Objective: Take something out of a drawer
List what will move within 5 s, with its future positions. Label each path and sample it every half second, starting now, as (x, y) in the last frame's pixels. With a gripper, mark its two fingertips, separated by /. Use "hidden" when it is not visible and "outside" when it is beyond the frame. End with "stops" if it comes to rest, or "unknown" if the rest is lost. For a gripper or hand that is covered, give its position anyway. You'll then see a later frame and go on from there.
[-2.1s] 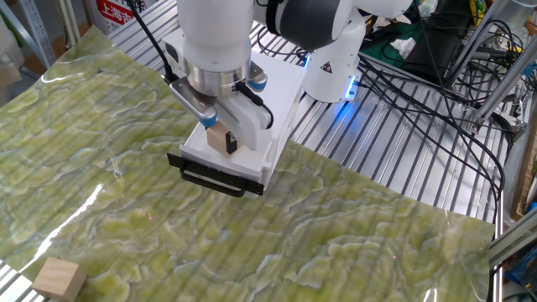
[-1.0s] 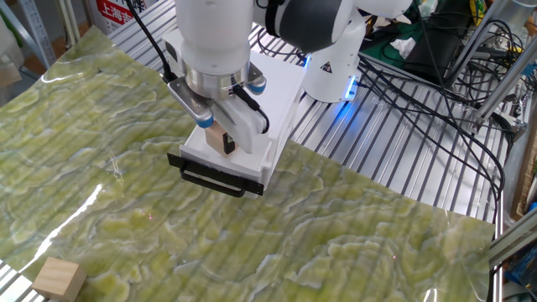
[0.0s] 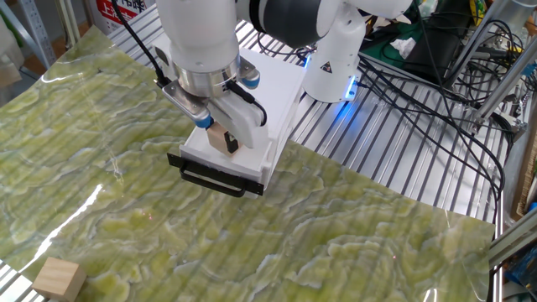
wooden cube: (225, 137) (218, 149) (211, 162) (206, 172) (203, 188) (201, 199) (201, 212) (200, 221) (200, 230) (201, 241) (201, 247)
gripper: (214, 134)/(231, 148) (213, 135)/(230, 150) (207, 142)/(224, 157) (196, 170)/(213, 186) (196, 184)/(212, 202) (194, 194)/(210, 213) (194, 209)/(210, 227) (191, 218)/(208, 236) (191, 224)/(208, 242) (193, 234)/(210, 252) (191, 243)/(207, 259)

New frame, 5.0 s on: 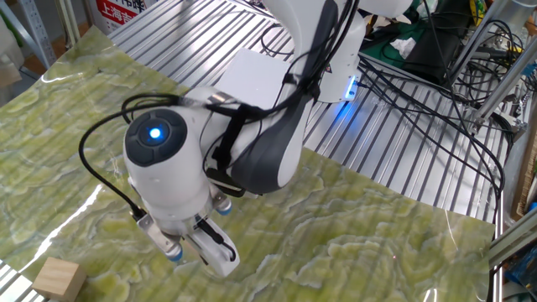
wooden cube: (201, 247) (203, 252) (207, 255) (209, 258) stops
gripper: (191, 243)/(207, 259) (193, 248)/(209, 264) (196, 251)/(212, 267) (199, 252)/(214, 268) (199, 252)/(214, 268) (199, 252)/(214, 268) (193, 244)/(220, 273) (191, 234)/(219, 264) (192, 231)/(220, 261) (191, 213)/(220, 245) (191, 203)/(221, 235)

